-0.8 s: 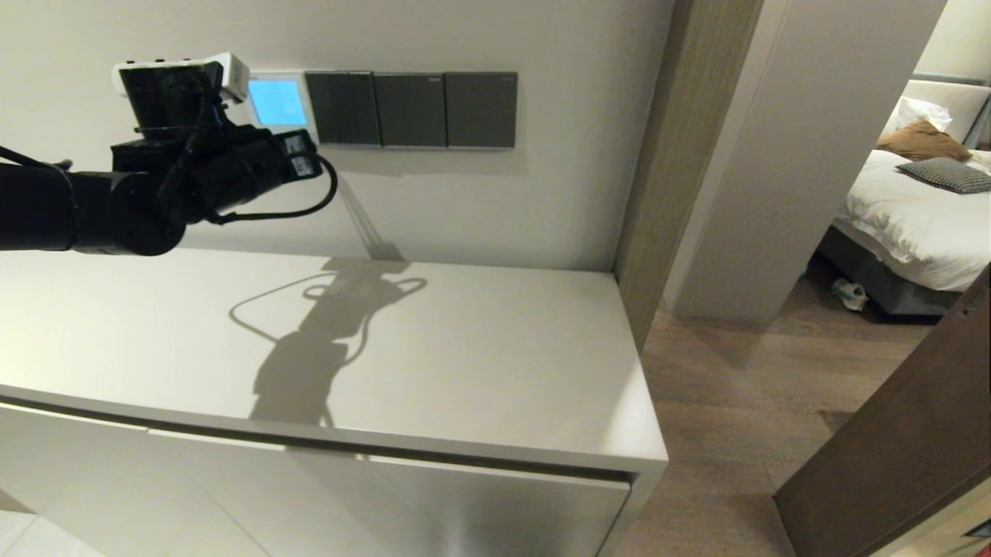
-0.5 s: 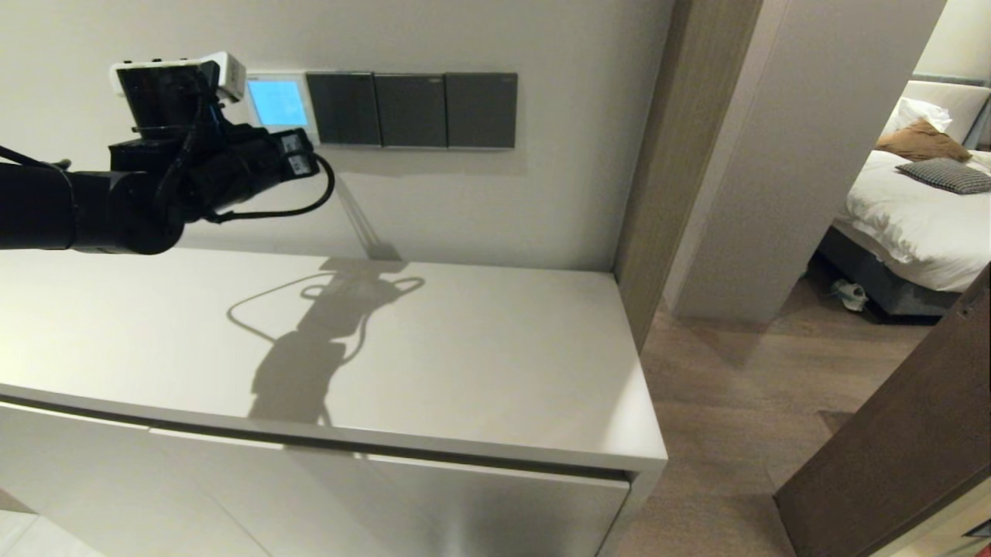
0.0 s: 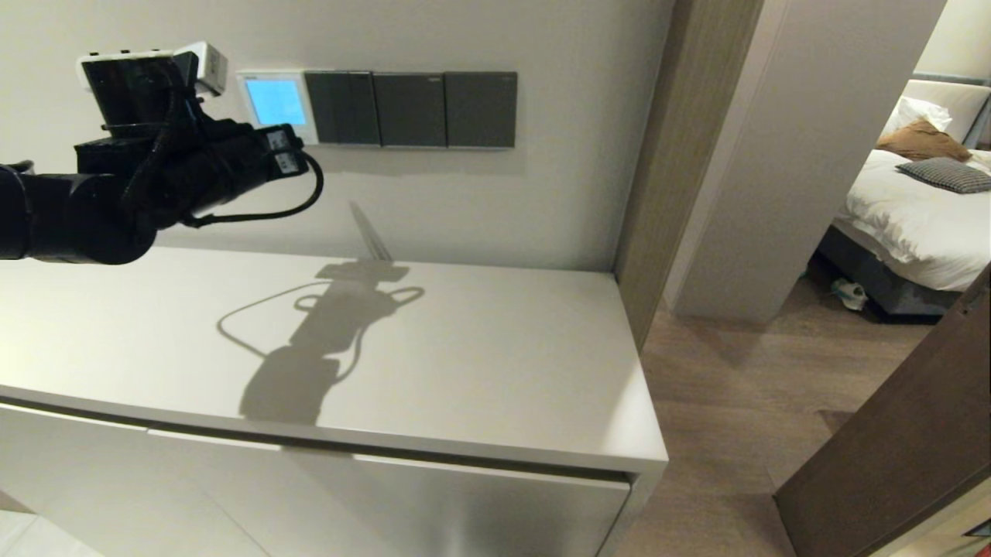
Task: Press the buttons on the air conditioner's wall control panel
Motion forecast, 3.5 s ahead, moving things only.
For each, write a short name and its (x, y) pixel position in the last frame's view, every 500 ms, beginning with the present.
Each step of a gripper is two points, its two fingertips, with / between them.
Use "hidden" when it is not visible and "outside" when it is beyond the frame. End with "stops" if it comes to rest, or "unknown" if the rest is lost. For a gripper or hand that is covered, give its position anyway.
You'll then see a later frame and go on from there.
robot's left gripper: (296, 142)/(297, 141) (246, 120)/(248, 119) (128, 134)/(130, 134) (34, 307)/(36, 307) (23, 464)/(26, 464) (38, 537)/(40, 537) outside outside

